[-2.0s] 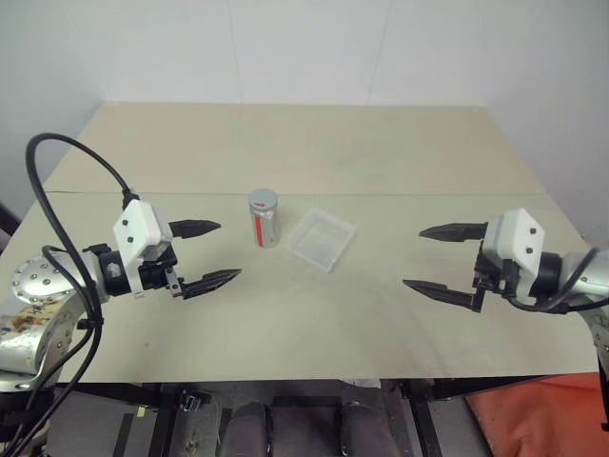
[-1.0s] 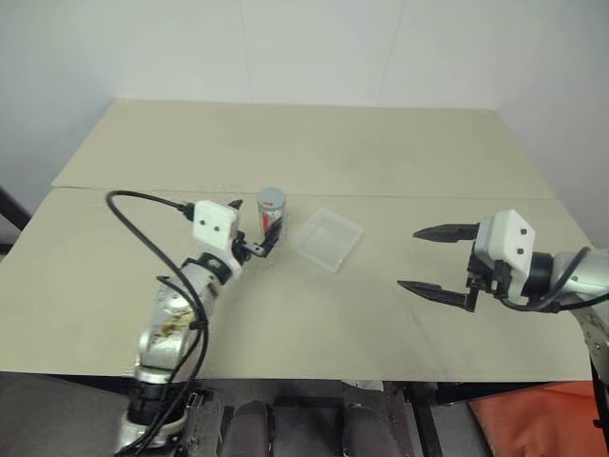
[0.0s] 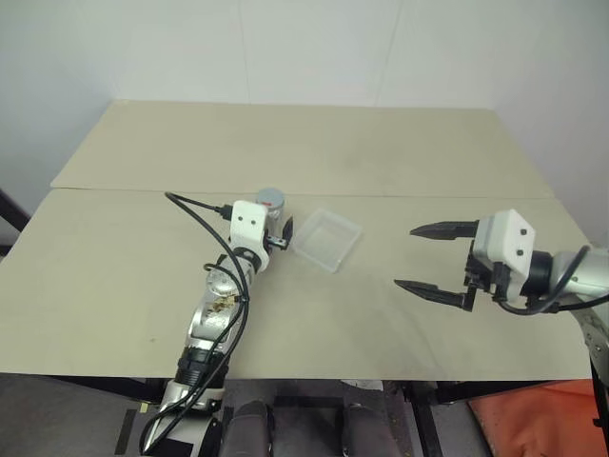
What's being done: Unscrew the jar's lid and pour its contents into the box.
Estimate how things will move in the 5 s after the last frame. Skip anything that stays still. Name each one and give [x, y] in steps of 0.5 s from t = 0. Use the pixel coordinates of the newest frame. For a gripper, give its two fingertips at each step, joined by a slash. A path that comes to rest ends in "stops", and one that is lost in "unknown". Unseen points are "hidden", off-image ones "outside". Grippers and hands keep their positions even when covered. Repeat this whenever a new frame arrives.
silver jar with red stripe: [272, 221] [272, 221] [274, 221] [250, 215] [267, 220] [284, 225] [297, 228] [297, 229] [297, 232] [295, 258] [294, 270]
grey lid with red arrow: [271, 199] [271, 199] [274, 200] [247, 190] [265, 193] [282, 196] [296, 198] [296, 199] [297, 203] [297, 231] [296, 244]
left gripper: [251, 208]/[292, 216] [252, 214]/[292, 222] [261, 210]/[287, 214] [242, 200]/[266, 218] [264, 205]/[283, 226] [286, 209]/[300, 233] [304, 213]/[313, 240] [304, 214]/[313, 242] [305, 217]/[314, 245] [307, 244]/[308, 276] [307, 256]/[305, 291]
right gripper: [409, 232]/[394, 281] [408, 232]/[392, 281] [406, 231]/[391, 282] [385, 199]/[366, 250] [350, 192]/[332, 238] [315, 184]/[297, 225] [288, 177]/[270, 214] [289, 177]/[271, 213] [286, 185]/[274, 216] [280, 214]/[293, 266] [278, 226]/[299, 286]

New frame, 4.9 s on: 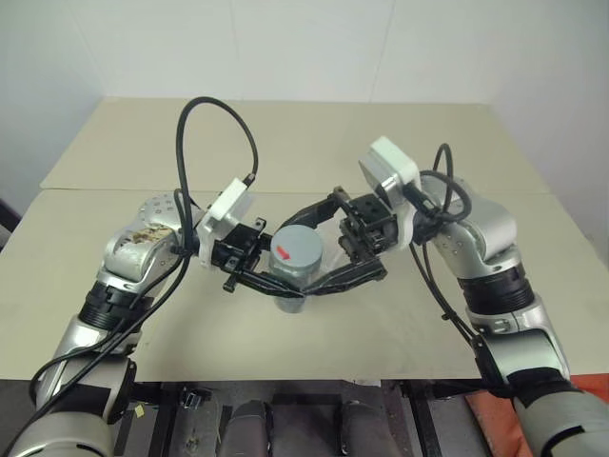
silver jar with red stripe: [294, 273] [294, 256] [295, 238] [295, 224] [292, 229] [288, 244] [283, 249] [279, 254] [281, 233] [283, 225] [283, 225]
grey lid with red arrow: [296, 248] [296, 229] [295, 211] [295, 196] [292, 202] [288, 217] [284, 221] [279, 226] [281, 205] [283, 198] [283, 198]
left gripper: [308, 260]/[304, 295] [304, 242]/[306, 273] [299, 224]/[307, 250] [296, 209]/[308, 232] [298, 216]/[308, 240] [298, 231]/[305, 258] [295, 236]/[300, 264] [291, 240]/[296, 270] [288, 219]/[298, 243] [288, 211]/[301, 233] [288, 211]/[300, 233]
right gripper: [277, 230]/[302, 292] [283, 208]/[287, 260] [290, 186]/[273, 227] [294, 169]/[262, 201] [282, 180]/[261, 212] [276, 196]/[267, 233] [281, 200]/[279, 245] [285, 203]/[291, 256] [295, 172]/[275, 215] [290, 161]/[258, 198] [288, 166]/[257, 202]

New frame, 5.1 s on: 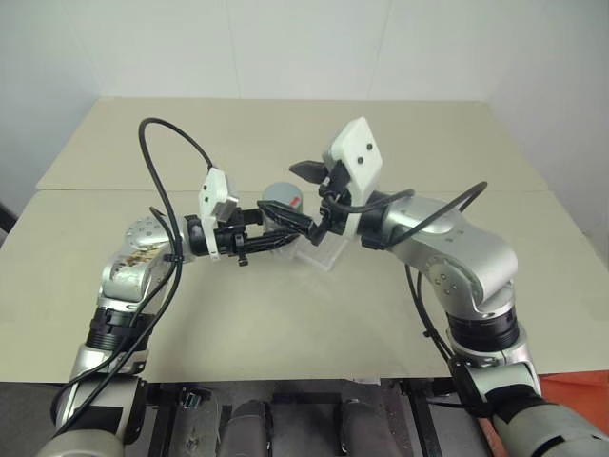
right gripper: [288, 168]/[257, 203] [301, 178]/[272, 217] [333, 171]/[303, 204] [308, 176]/[283, 218] [288, 160]/[257, 196] [293, 165]/[262, 202] [298, 168]/[269, 205] [308, 166]/[279, 202] [324, 161]/[294, 194] [332, 157]/[303, 189] [315, 155]/[289, 187]

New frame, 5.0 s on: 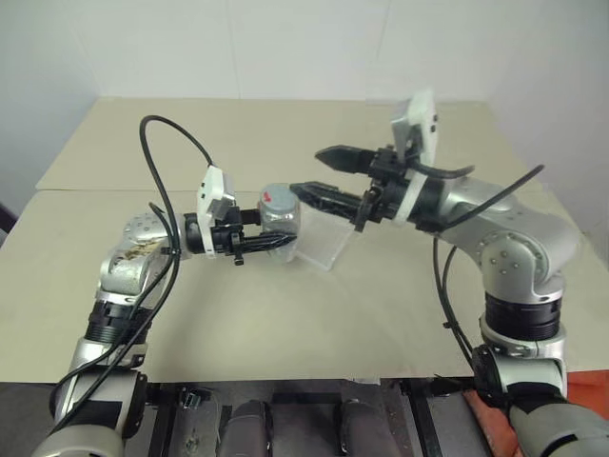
silver jar with red stripe: [281, 227] [285, 226] [285, 226] [284, 228] [282, 238] [283, 259] [279, 262] [264, 221] [255, 195] [261, 178] [311, 166]
grey lid with red arrow: [280, 199] [285, 198] [285, 198] [284, 200] [280, 210] [292, 212] [324, 183] [364, 217] [385, 244] [387, 244] [392, 245]
left gripper: [286, 214]/[297, 236] [290, 212]/[301, 235] [291, 212]/[302, 236] [291, 214]/[301, 238] [289, 225]/[297, 249] [293, 248]/[296, 277] [289, 252]/[293, 279] [268, 211]/[281, 233] [257, 187]/[275, 205] [263, 170]/[278, 182] [318, 162]/[319, 145]
right gripper: [315, 155]/[289, 187] [287, 177]/[260, 209] [284, 179]/[260, 210] [281, 184]/[262, 210] [275, 193]/[259, 222] [282, 193]/[273, 227] [317, 164]/[304, 196] [363, 199]/[345, 221] [389, 226]/[368, 244] [402, 211]/[374, 232] [387, 210]/[371, 243]

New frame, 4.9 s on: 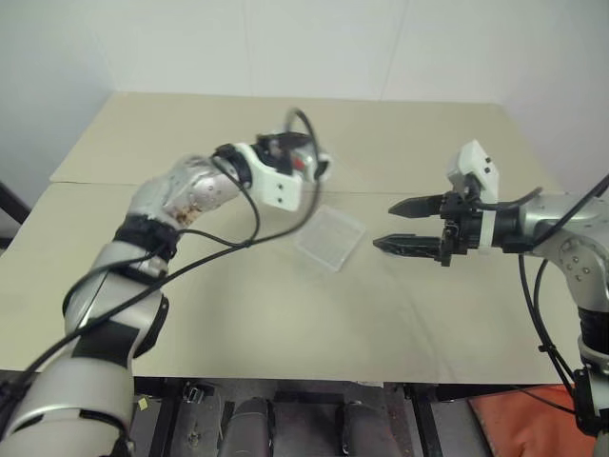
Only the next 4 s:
silver jar with red stripe: [306, 164] [330, 175] [325, 172] [295, 173] [268, 192] [261, 204] [258, 213] stops
left gripper: [312, 159]/[312, 139] [340, 175]/[345, 168] [337, 174]/[342, 167] [293, 160]/[304, 181] [259, 184]/[280, 197] [248, 198]/[276, 206] [243, 208]/[275, 214] [238, 221]/[280, 233] [224, 229]/[259, 251]
right gripper: [388, 210]/[372, 243] [384, 209]/[369, 242] [381, 208]/[367, 242] [376, 207]/[361, 237] [373, 207]/[358, 239] [373, 208]/[357, 241] [372, 209]/[357, 243] [371, 209]/[356, 244] [371, 215]/[356, 250]

